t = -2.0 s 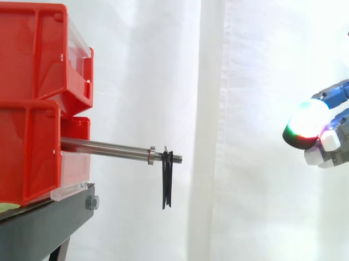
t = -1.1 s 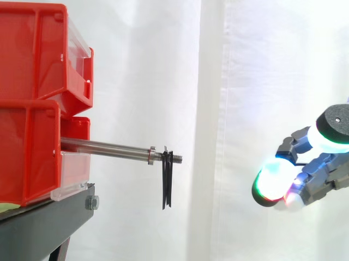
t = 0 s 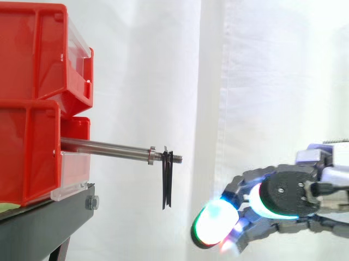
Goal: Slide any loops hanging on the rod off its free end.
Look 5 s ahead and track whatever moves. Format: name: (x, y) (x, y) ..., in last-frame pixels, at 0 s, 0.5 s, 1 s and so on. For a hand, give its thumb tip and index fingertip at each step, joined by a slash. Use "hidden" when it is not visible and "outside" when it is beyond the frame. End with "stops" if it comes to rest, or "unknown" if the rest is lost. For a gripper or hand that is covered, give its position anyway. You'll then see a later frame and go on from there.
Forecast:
black square loop: (164, 178) (164, 178) (164, 178) (161, 178) (160, 178) (159, 179) (161, 179) (164, 178) (167, 180) (174, 191) (190, 198)
black square loop: (167, 177) (167, 177) (166, 177) (165, 176) (164, 176) (164, 176) (165, 176) (169, 176) (172, 177) (179, 189) (196, 194)
black square loop: (171, 179) (171, 179) (169, 179) (168, 178) (167, 178) (167, 178) (169, 178) (175, 178) (178, 179) (185, 190) (200, 193)
threaded metal rod: (121, 152) (121, 152) (121, 152) (121, 152) (121, 152) (121, 152) (121, 152) (121, 152) (121, 152) (123, 157) (126, 164)
robot hand with glowing fingertips: (260, 202)/(212, 227) (221, 217)/(181, 245) (177, 203)/(141, 228) (171, 185)/(133, 203) (168, 181)/(132, 196) (169, 189)/(134, 203) (172, 191)/(144, 204) (173, 194)/(155, 212) (174, 197)/(159, 217) (183, 213)/(170, 234) (206, 211)/(193, 232)

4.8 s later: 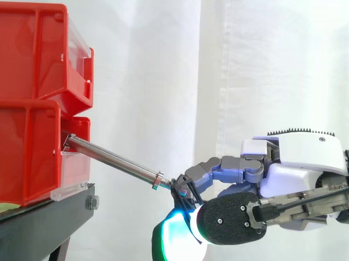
black square loop: (185, 208) (198, 182) (223, 207) (235, 190) (250, 195) (253, 198) (259, 192) (263, 188) (260, 198) (262, 195) (270, 206)
black square loop: (190, 204) (203, 177) (227, 203) (245, 186) (259, 191) (262, 192) (265, 187) (267, 184) (267, 192) (276, 195) (293, 211)
black square loop: (195, 205) (208, 175) (231, 201) (249, 181) (263, 185) (267, 187) (267, 182) (268, 179) (270, 185) (269, 188) (285, 201)
robot hand with glowing fingertips: (198, 226)/(186, 245) (217, 188)/(203, 212) (243, 212)/(230, 237) (257, 198)/(239, 215) (273, 198)/(254, 216) (276, 197)/(259, 216) (276, 192)/(259, 210) (278, 188)/(258, 205) (277, 187)/(259, 206) (266, 177)/(263, 208) (288, 201)/(273, 220)

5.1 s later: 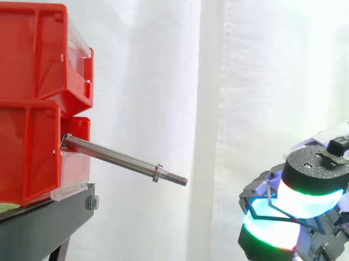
black square loop: (272, 208) (267, 201) (266, 197) (265, 195) (266, 194) (268, 190) (273, 192) (268, 195) (272, 199) (273, 198) (274, 197)
black square loop: (297, 214) (280, 197) (285, 199) (289, 201) (290, 207) (293, 209) (293, 211) hidden hidden hidden hidden
black square loop: (288, 204) (274, 192) (276, 191) (279, 189) (274, 185) (274, 182) (278, 182) (280, 182) (271, 176) (274, 180) (277, 184)
robot hand with glowing fingertips: (292, 206)/(275, 223) (263, 179)/(273, 217) (271, 185)/(269, 214) (279, 187)/(267, 211) (266, 171)/(268, 209) (260, 169)/(267, 205) (269, 175)/(267, 206) (280, 186)/(266, 206) (270, 175)/(268, 209) (270, 177)/(270, 210) (269, 178)/(272, 210)

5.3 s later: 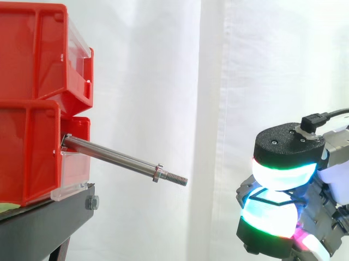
black square loop: (274, 196) (267, 184) (256, 167) (257, 170) (259, 173) (263, 176) (266, 179) (279, 187) (297, 193) (317, 193) (315, 191)
black square loop: (279, 187) (270, 175) (258, 158) (263, 163) (251, 162) (253, 161) (255, 161) (267, 175) (283, 184) (301, 186) (301, 180)
robot hand with glowing fingertips: (269, 179)/(273, 210) (262, 164)/(263, 196) (251, 148)/(251, 179) (263, 156)/(252, 182) (253, 141)/(251, 180) (255, 147)/(252, 181) (256, 154)/(252, 181) (266, 164)/(265, 191) (281, 171)/(284, 198) (295, 170)/(304, 199) (300, 167)/(299, 194)

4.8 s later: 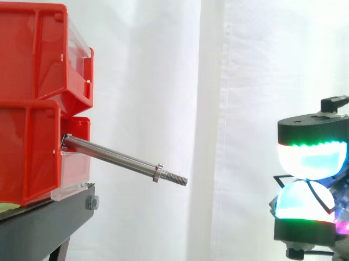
black square loop: (320, 192) (309, 189) (288, 175) (304, 184) (319, 185) (334, 186) (348, 187) (328, 191) (326, 187) (334, 183) (338, 196)
black square loop: (303, 186) (298, 172) (279, 158) (294, 169) (312, 171) (331, 173) (348, 175) (327, 177) (329, 175) (338, 177) (344, 193)
robot hand with glowing fingertips: (297, 169)/(306, 198) (305, 165)/(290, 189) (285, 149)/(268, 172) (296, 157)/(287, 183) (312, 159)/(308, 185) (328, 162)/(328, 186) (345, 165)/(348, 188) (312, 167)/(317, 194) (311, 164)/(318, 188) (310, 168)/(325, 195) (310, 184)/(328, 212)

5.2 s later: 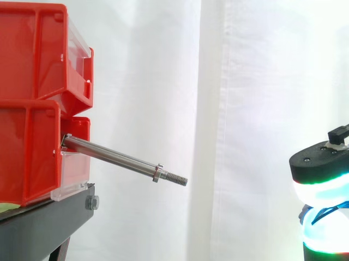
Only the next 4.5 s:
black square loop: (337, 211) (333, 198) (334, 195) (307, 180) (281, 166) (261, 151) (250, 135) (244, 129) (241, 128) (221, 100)
black square loop: (344, 208) (339, 195) (340, 194) (315, 185) (289, 177) (269, 165) (259, 150) (254, 143) (252, 141) (234, 115)
robot hand with glowing fingertips: (310, 198)/(327, 226) (307, 187)/(324, 215) (308, 186)/(325, 213) (287, 172)/(296, 198) (265, 158)/(268, 184) (248, 143)/(246, 169) (239, 128)/(236, 153) (234, 122)/(231, 146) (233, 120)/(229, 143) (219, 94)/(212, 113)

